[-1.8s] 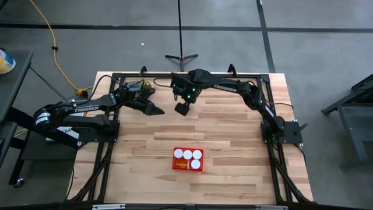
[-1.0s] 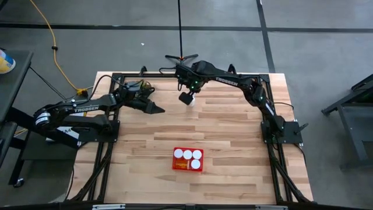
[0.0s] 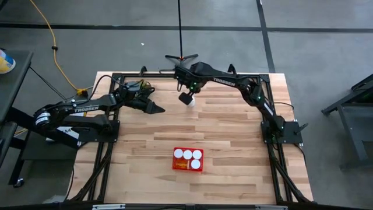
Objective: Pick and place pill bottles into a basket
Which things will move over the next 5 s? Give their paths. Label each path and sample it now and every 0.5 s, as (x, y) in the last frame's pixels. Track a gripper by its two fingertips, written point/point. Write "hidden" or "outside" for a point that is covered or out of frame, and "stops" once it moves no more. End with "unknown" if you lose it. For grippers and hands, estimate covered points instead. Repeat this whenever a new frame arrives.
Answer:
robot's left gripper: (162, 110)/(165, 111) (162, 110)/(165, 112) (162, 110)/(165, 112) (162, 111)/(165, 112) (162, 111)/(165, 112) (162, 111)/(165, 112) (162, 111)/(165, 112) (163, 110)/(165, 111) (157, 98)/(157, 98) stops
robot's right gripper: (188, 99)/(195, 90) (189, 105)/(198, 95) (187, 108)/(195, 98) (185, 109)/(192, 100) (187, 107)/(192, 100) (188, 106)/(191, 102) (187, 110)/(190, 106) (188, 108)/(191, 104) (190, 113)/(193, 108) (187, 133)/(191, 128) (179, 153)/(182, 147)

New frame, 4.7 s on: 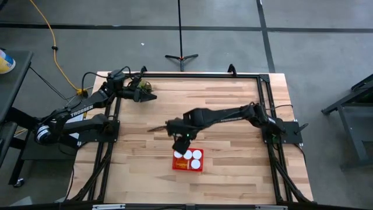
robot's left gripper: (157, 98)/(156, 98) (157, 98)/(157, 98) (157, 98)/(156, 98) (157, 98)/(156, 98) (157, 99)/(156, 99) (157, 99)/(156, 99) (157, 99)/(156, 100) (156, 100)/(155, 101) (157, 96)/(153, 99) (156, 98)/(152, 109) (157, 106)/(155, 119)
robot's right gripper: (184, 141)/(187, 136) (178, 156)/(182, 151) (177, 164)/(181, 159) (176, 166)/(181, 160) (175, 164)/(180, 159) (178, 165)/(184, 157) (177, 166)/(184, 158) (177, 159)/(183, 150) (181, 135)/(186, 124) (182, 116)/(185, 104) (178, 116)/(180, 103)

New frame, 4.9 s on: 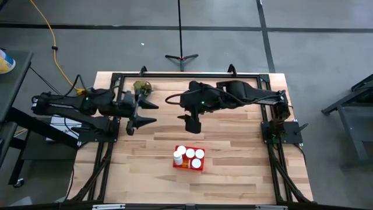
robot's left gripper: (156, 105)/(154, 118) (158, 107)/(156, 120) (157, 106)/(156, 119) (158, 107)/(159, 119) (147, 102)/(147, 113) (146, 102)/(149, 113) (150, 104)/(151, 116) (141, 102)/(142, 114) (141, 105)/(141, 117) (144, 108)/(143, 120) (144, 108)/(144, 119)
robot's right gripper: (178, 116)/(179, 104) (191, 109)/(193, 97) (211, 113)/(213, 103) (223, 111)/(224, 103) (225, 113)/(225, 105) (225, 113)/(225, 105) (225, 114)/(225, 105) (225, 116)/(225, 107) (225, 116)/(224, 108) (233, 112)/(233, 102) (238, 108)/(239, 100)

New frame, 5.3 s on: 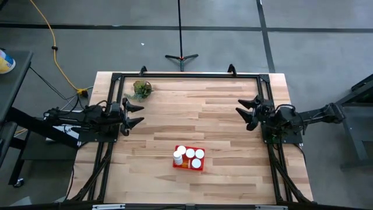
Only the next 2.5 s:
robot's right gripper: (235, 108)/(237, 101) (231, 110)/(233, 103) (230, 116)/(231, 108) stops

